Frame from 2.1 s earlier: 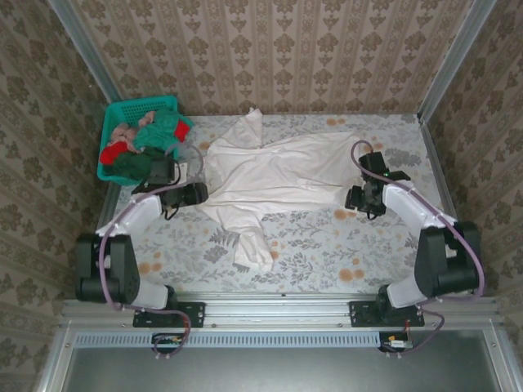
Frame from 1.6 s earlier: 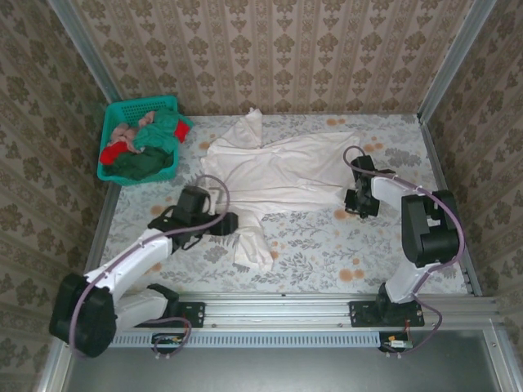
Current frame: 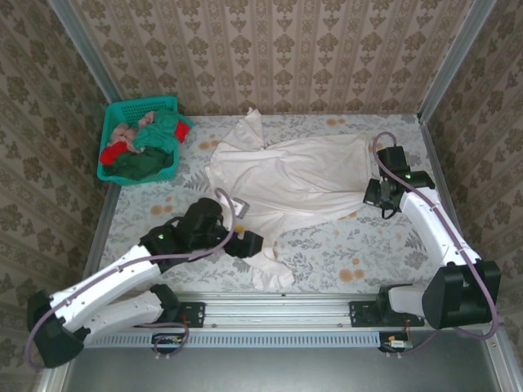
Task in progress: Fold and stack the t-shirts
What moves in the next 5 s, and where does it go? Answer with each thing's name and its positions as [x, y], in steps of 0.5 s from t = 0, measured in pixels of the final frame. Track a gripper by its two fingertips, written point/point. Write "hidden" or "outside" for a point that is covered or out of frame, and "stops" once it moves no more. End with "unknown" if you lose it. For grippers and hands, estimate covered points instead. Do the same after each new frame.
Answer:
white t-shirt with red print: [279, 186] [279, 186] [279, 186] [280, 184] [281, 181] [280, 180] [279, 180] [279, 180] [278, 182] [272, 187] [266, 193]
robot's left gripper: [243, 230]/[262, 240] [200, 202]/[217, 200] [202, 164]/[216, 163] [207, 153]/[208, 153] [196, 142]/[210, 141] [190, 189]/[210, 187] [201, 188]/[217, 186] [204, 187]/[217, 185] [210, 185]/[212, 185] [196, 156]/[196, 156] [163, 136]/[163, 136]
robot's right gripper: [378, 199]/[379, 200] [378, 200]/[379, 200] [378, 201]/[379, 201] [376, 203]/[376, 203] [368, 206]/[373, 208] [370, 199]/[383, 204] [356, 227]/[364, 230] [357, 211]/[366, 215] [362, 208]/[362, 208] [376, 180]/[377, 180] [391, 163]/[392, 163]

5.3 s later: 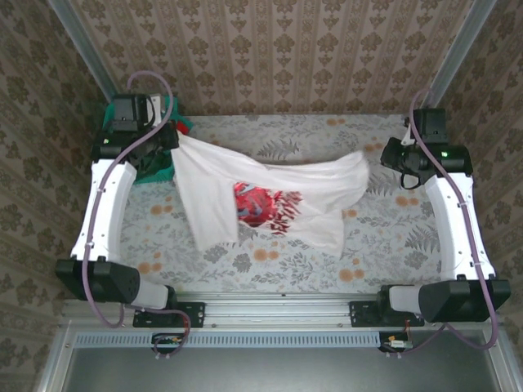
white t-shirt with red print: [263, 196] [242, 199] [234, 200] [234, 200] [234, 200] [240, 194] [253, 168] [259, 151] [266, 173] [267, 178] [266, 177]
robot's left gripper: [172, 134]/[172, 134] [181, 152]/[181, 152] [179, 152]/[179, 152] [176, 152]/[177, 152] [175, 152]/[175, 152] [174, 144]/[174, 144] [162, 37]/[162, 37] [163, 111]/[163, 111] [186, 186]/[187, 186] [188, 162]/[188, 162] [191, 160]/[191, 160]
robot's right gripper: [387, 156]/[392, 158] [343, 181]/[351, 183] [310, 190]/[318, 191] [307, 189]/[313, 190] [304, 192]/[310, 192] [318, 174]/[319, 174] [373, 62]/[374, 62] [375, 108]/[375, 108] [359, 212]/[368, 216] [251, 218]/[261, 212] [213, 215]/[221, 205]

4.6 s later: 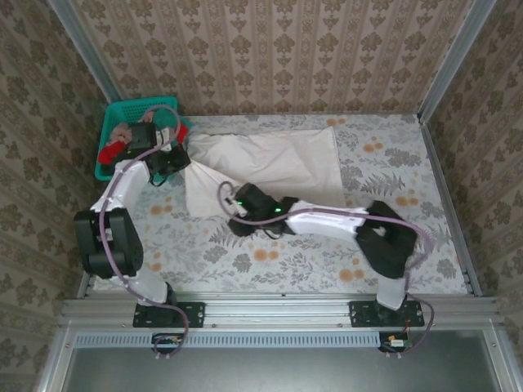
white t-shirt with red print: [266, 178] [266, 177] [266, 177] [261, 189] [261, 189] [261, 189] [279, 181] [293, 175] [293, 175] [290, 179] [284, 186]
robot's left gripper: [188, 161]/[188, 161] [191, 159]/[191, 159] [192, 154]/[192, 154] [193, 162]/[193, 161] [194, 178]/[196, 178] [185, 196]/[207, 195] [211, 245]/[231, 249] [216, 244]/[234, 248] [228, 234]/[230, 235] [227, 246]/[227, 246] [227, 242]/[245, 244]
robot's right gripper: [234, 223]/[243, 217] [214, 217]/[223, 206] [226, 211]/[226, 211] [223, 203]/[232, 195] [264, 192]/[281, 184] [299, 168]/[314, 164] [331, 154]/[345, 155] [331, 151]/[351, 152] [335, 213]/[357, 215] [334, 206]/[357, 208] [332, 206]/[354, 207]

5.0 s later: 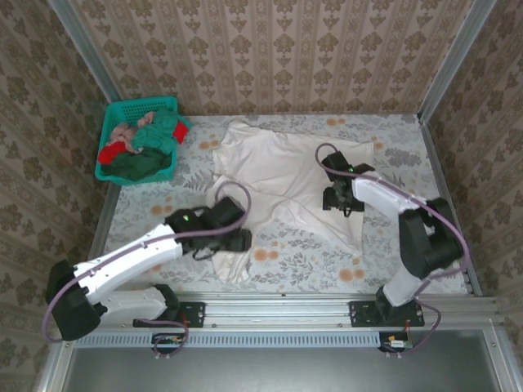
white t-shirt with red print: [284, 186] [282, 189] [283, 194] [278, 201] stops
robot's left gripper: [226, 240]/[245, 242] [229, 163]/[240, 163] [205, 202]/[216, 202] [198, 176]/[224, 175] [217, 142]/[234, 140] [225, 145]/[225, 145] [223, 122]/[223, 122] [216, 146]/[222, 145] [210, 142]/[225, 142] [213, 148]/[221, 146] [233, 114]/[233, 114]
robot's right gripper: [332, 205]/[354, 206] [337, 193]/[354, 194] [348, 188]/[367, 190] [323, 207]/[342, 206] [321, 205]/[340, 205] [321, 205]/[340, 205] [322, 205]/[341, 205] stops

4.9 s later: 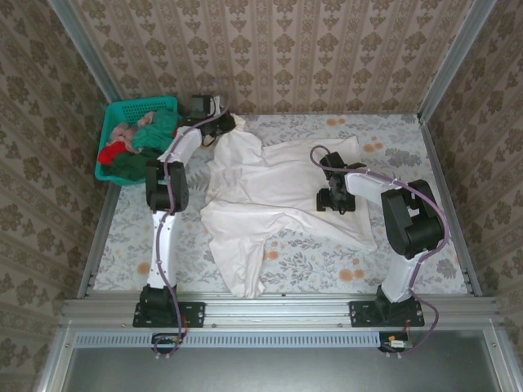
robot's left gripper: [233, 124]/[233, 124] [210, 106]/[230, 100] [227, 148]/[248, 147] [209, 167]/[225, 164] [205, 169]/[223, 166] [230, 153]/[256, 155] [226, 159]/[249, 157] [222, 161]/[245, 159] [222, 160]/[245, 158] [219, 159]/[241, 156] [217, 158]/[239, 156]
robot's right gripper: [324, 208]/[343, 208] [323, 199]/[343, 199] [326, 149]/[341, 153] [346, 145]/[359, 151] [357, 143]/[372, 153] [311, 201]/[332, 202] [335, 237]/[357, 240] [277, 215]/[295, 212] [267, 227]/[270, 227] [273, 239]/[292, 234] [327, 194]/[344, 197]

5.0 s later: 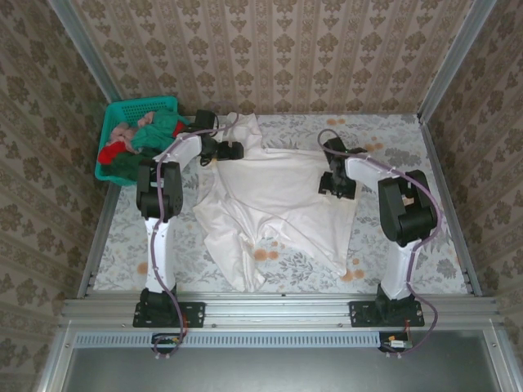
white t-shirt with red print: [270, 202] [276, 192] [276, 189] [275, 187] [275, 186] [275, 186] [276, 186] [276, 187] [277, 188] [279, 189] [282, 189]
robot's left gripper: [217, 158]/[239, 156] [218, 158]/[239, 158] [214, 161]/[237, 161] [205, 174]/[232, 177] [247, 260]/[264, 272] [250, 270]/[251, 271] [231, 258]/[231, 258] [229, 259]/[229, 259] [221, 249]/[221, 249] [220, 248]/[220, 248] [227, 259]/[228, 259]
robot's right gripper: [327, 193]/[345, 197] [347, 164]/[363, 169] [346, 154]/[367, 157] [344, 232]/[366, 235] [359, 225]/[379, 232] [358, 222]/[377, 230] [363, 226]/[364, 227] [384, 206]/[400, 213] [358, 229]/[374, 235] [362, 238]/[364, 239] [379, 208]/[390, 212]

